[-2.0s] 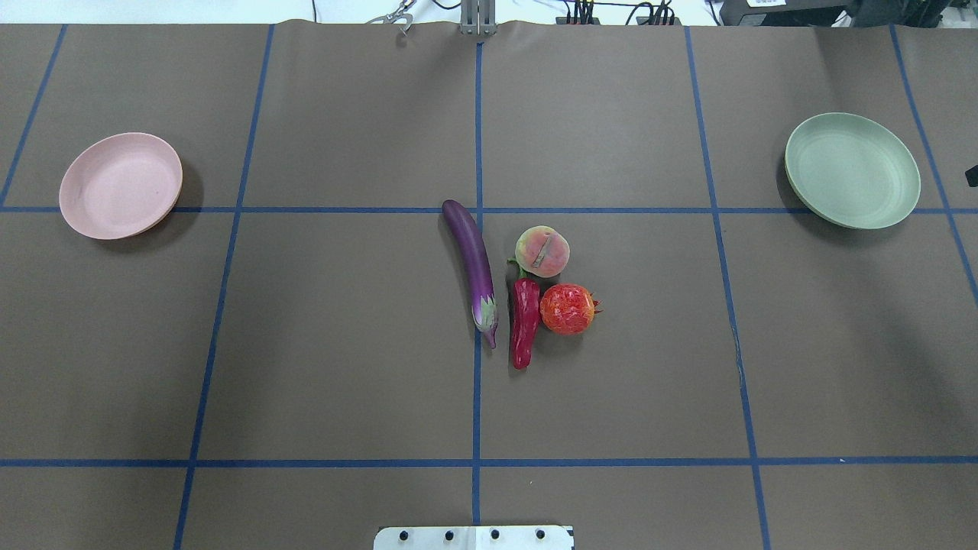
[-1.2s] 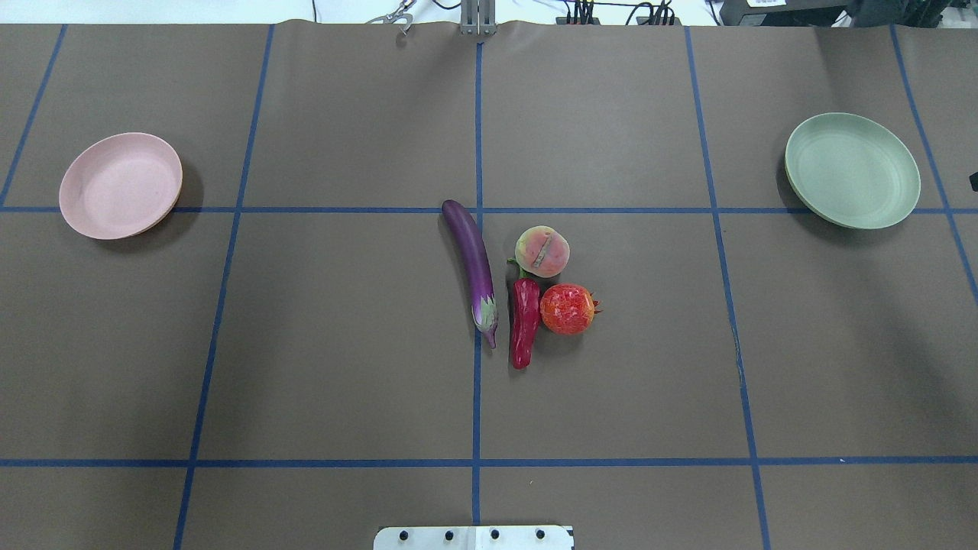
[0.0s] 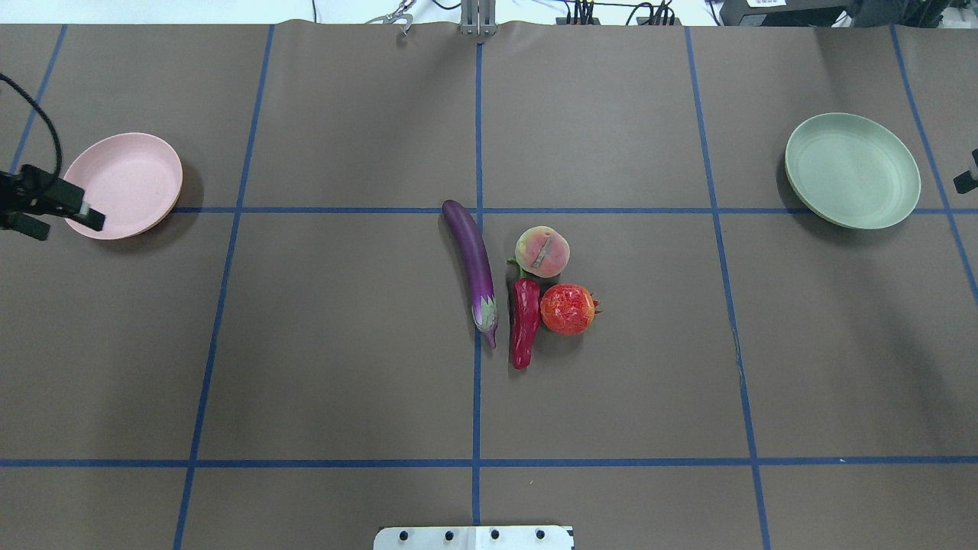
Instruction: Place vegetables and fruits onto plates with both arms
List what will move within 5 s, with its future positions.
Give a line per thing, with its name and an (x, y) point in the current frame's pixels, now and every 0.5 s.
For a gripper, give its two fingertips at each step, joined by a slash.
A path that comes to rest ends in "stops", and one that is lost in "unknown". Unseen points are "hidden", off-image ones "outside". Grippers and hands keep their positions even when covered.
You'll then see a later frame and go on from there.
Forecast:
robot's left gripper: (56, 232)/(109, 224) (302, 247)/(357, 232) (403, 256)/(457, 243) (437, 255)/(490, 244) (445, 271)/(493, 263) (452, 263)/(493, 254) (465, 240)/(481, 236) (459, 242)/(471, 239) (440, 240)/(490, 225) (442, 253)/(489, 240) (454, 258)/(491, 248)
robot's right gripper: (958, 188)/outside (932, 200)/outside (912, 205)/(969, 206) (911, 205)/(967, 206) (910, 205)/(967, 207) (908, 202)/(965, 204) (902, 199)/(958, 200) (900, 202)/(956, 203) (899, 205)/(955, 206) stops

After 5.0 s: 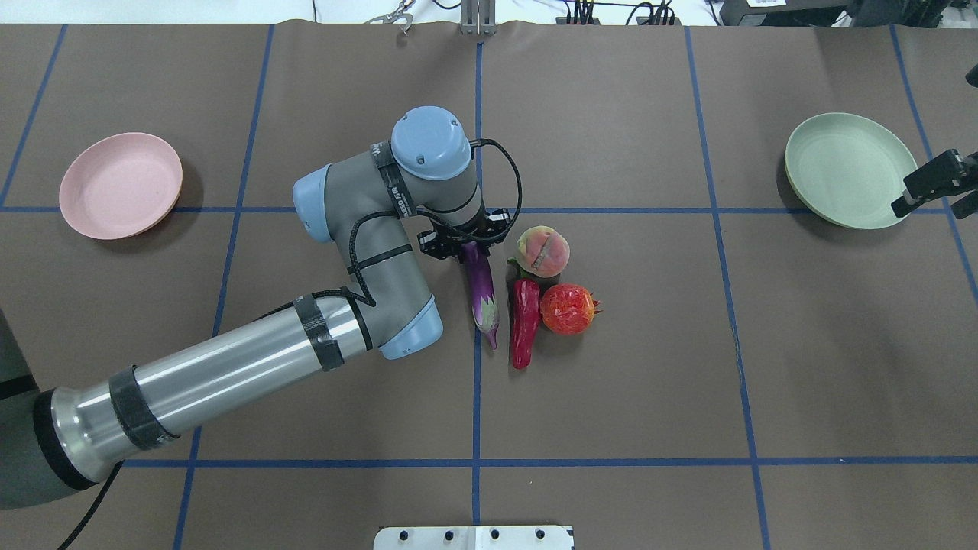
purple eggplant: (474, 270) (469, 222) (287, 157) (162, 160) (101, 174) (120, 173) stops
pink-green peach: (541, 251) (541, 251) (541, 251) (541, 251) (541, 251) (541, 251) (541, 251) (540, 251) (538, 252) (539, 244) (571, 200)
robot's left gripper: (457, 258)/(490, 249) (449, 208)/(471, 200) (285, 142)/(308, 138) (138, 140)/(160, 141) (101, 159)/(124, 160) (78, 156)/(133, 160) (82, 152)/(138, 156) (82, 151)/(139, 154) (85, 151)/(141, 153) (98, 141)/(154, 141) (147, 140)/(203, 134)
robot's right gripper: (897, 212)/(953, 213) (881, 215)/(936, 214) (807, 202)/(859, 200) (661, 207)/(717, 213) (562, 218)/(621, 229) (530, 219)/(585, 231) (528, 229)/(582, 240) (524, 240)/(575, 252) (522, 243)/(571, 259) (522, 231)/(564, 246) (551, 190)/(593, 208)

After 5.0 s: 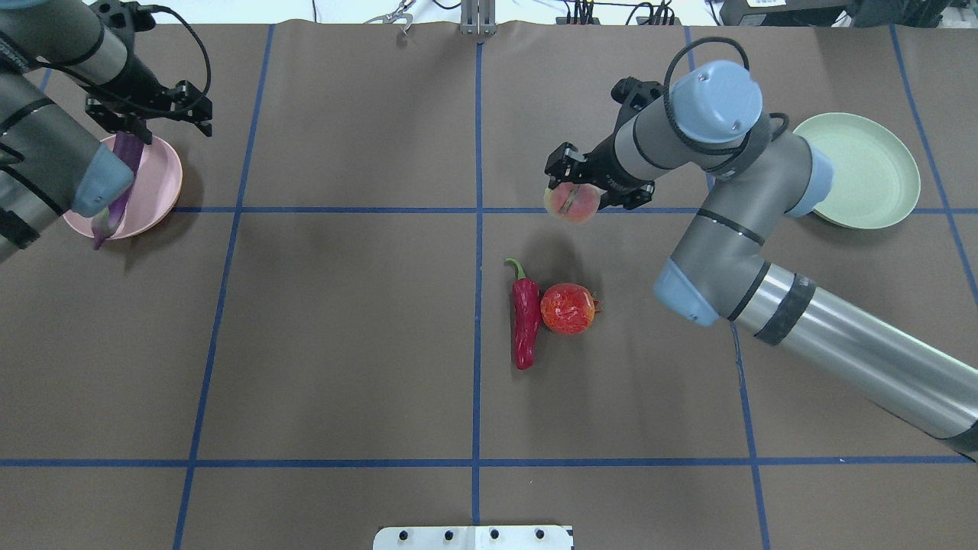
pink-green peach: (573, 197) (698, 121) (812, 103) (859, 123) (867, 142) (880, 150) (879, 149) (870, 146) (853, 141) stops
red chili pepper: (526, 318) (526, 318) (526, 318) (526, 318) (526, 318) (527, 316) (527, 301) (485, 245) (366, 178) (288, 184) (210, 191)
robot's left gripper: (155, 141)/(211, 135) (315, 190)/(368, 177) (426, 249)/(482, 240) (471, 315)/(524, 319) (496, 343)/(543, 354) (513, 335)/(553, 345) (519, 327)/(534, 330) (498, 267)/(514, 269) (324, 188)/(341, 187) (182, 207)/(198, 205) (127, 210)/(145, 210)
robot's right gripper: (557, 185)/(599, 203) (677, 112)/(720, 127) (790, 96)/(835, 106) (839, 113)/(886, 122) (839, 115)/(894, 126) (838, 117)/(893, 127) (837, 117)/(891, 127) (824, 108)/(877, 118) (778, 105)/(828, 119) (696, 132)/(745, 154) (645, 162)/(695, 185)

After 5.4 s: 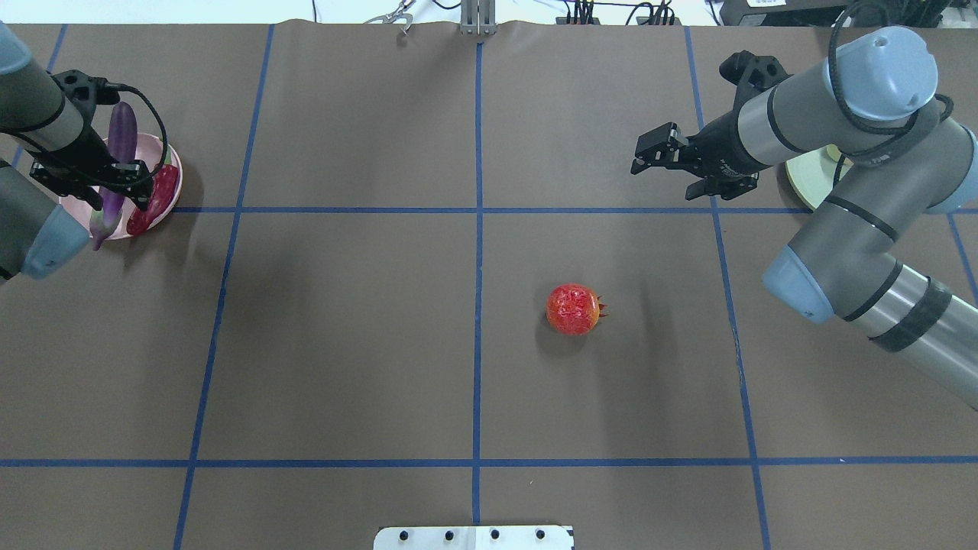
red pomegranate: (573, 309) (573, 309) (573, 309) (573, 309) (573, 309) (573, 309) (570, 307) (587, 269) (671, 194) (772, 139) (813, 160)
robot's left gripper: (103, 205)/(142, 206) (75, 181)/(136, 181) (80, 175)/(141, 174) (81, 174)/(142, 173) (81, 175)/(142, 174) (84, 172)/(145, 170) (83, 172)/(145, 169) (83, 173)/(144, 170) (83, 172)/(144, 169) (87, 169)/(149, 164) (88, 168)/(150, 162)
robot's right gripper: (635, 170)/(685, 193) (622, 185)/(672, 208) (583, 231)/(632, 257) (555, 269)/(605, 294) (552, 284)/(603, 308) (551, 292)/(602, 315) (552, 297)/(594, 316) (561, 264)/(603, 284) (645, 168)/(688, 186) (754, 125)/(797, 141) (793, 149)/(837, 166)

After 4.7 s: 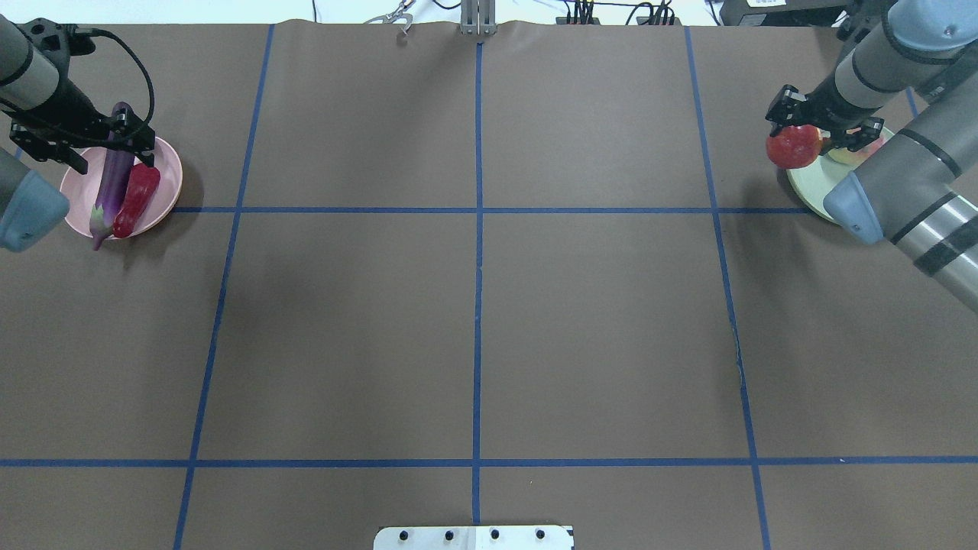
red pomegranate: (795, 145) (822, 167) (845, 186) (857, 200) stops
robot's left gripper: (88, 168)/(150, 163) (88, 166)/(150, 160) (93, 160)/(156, 152) (71, 135)/(136, 125) outside/(48, 137) outside outside outside outside outside outside
robot's right gripper: (774, 134)/(817, 150) (806, 158)/(850, 175) (824, 168)/(877, 185) (842, 158)/(898, 173) (869, 129)/(925, 136) (929, 118)/outside outside outside outside stops

